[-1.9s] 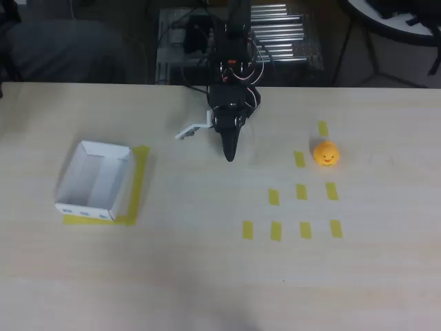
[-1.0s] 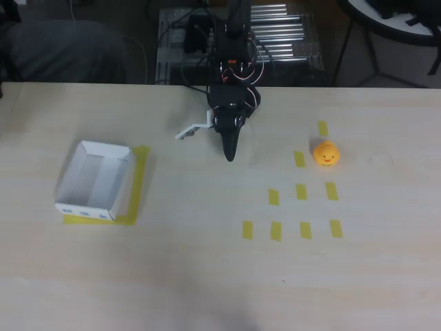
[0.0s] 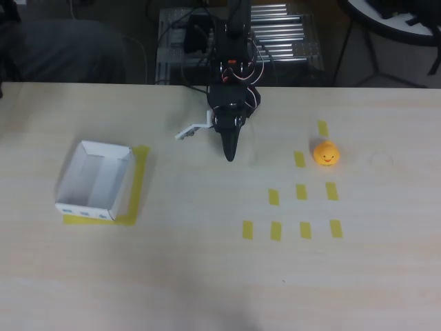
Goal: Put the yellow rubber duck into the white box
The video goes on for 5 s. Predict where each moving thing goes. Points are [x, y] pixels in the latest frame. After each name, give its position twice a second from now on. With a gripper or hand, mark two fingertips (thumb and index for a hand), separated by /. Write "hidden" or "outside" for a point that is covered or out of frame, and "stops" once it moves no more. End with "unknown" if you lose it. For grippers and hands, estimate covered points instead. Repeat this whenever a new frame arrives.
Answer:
human hand: outside outside outside outside outside outside outside outside [0, 109]/[18, 112] [6, 114]/[31, 114] [10, 121]/[37, 123]
gripper: [231, 162]/[231, 162] [231, 162]/[231, 162] [231, 162]/[231, 162] [231, 162]/[231, 162] [230, 162]/[230, 162] [236, 142]/[238, 147] [266, 129]/[304, 142] [277, 142]/[329, 158] [293, 138]/[347, 144] [296, 137]/[347, 141] [297, 138]/[345, 145]

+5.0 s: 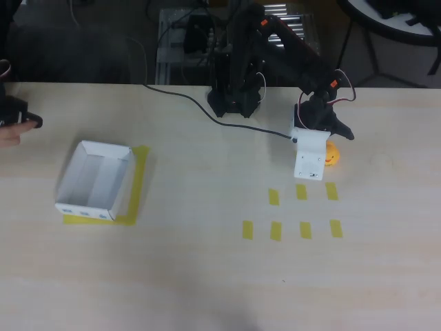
yellow rubber duck: [326, 154] [326, 154] [326, 154] hidden hidden hidden [300, 139] [211, 103] [129, 106] [99, 124] [94, 140]
human hand: [10, 121]/[37, 123] [14, 132]/[41, 134] [22, 134]/[52, 134] [24, 136]/[45, 141] [26, 138]/[40, 146] outside outside outside outside outside outside
gripper: [297, 138]/[345, 145] [300, 148]/[348, 158] [305, 150]/[353, 161] [312, 151]/[359, 163] [320, 158]/[335, 162] [320, 159]/[331, 162] [317, 155]/[325, 158] [206, 112]/[206, 110] [119, 115]/[114, 113] [100, 129]/[94, 129] [93, 146]/[88, 147]

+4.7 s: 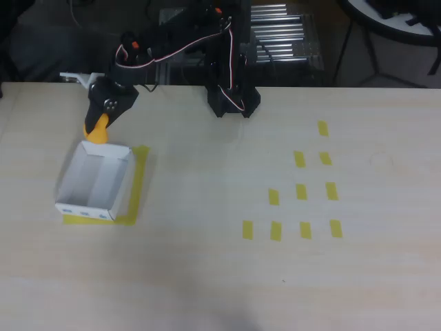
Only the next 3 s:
yellow rubber duck: [96, 130] [93, 147] [90, 164] [87, 174] stops
gripper: [97, 133]/[91, 134] [100, 154]/[94, 155] [99, 159]/[89, 162] [96, 162]/[81, 166] [114, 155]/[114, 156] [217, 149]/[217, 149] [231, 162]/[231, 162]

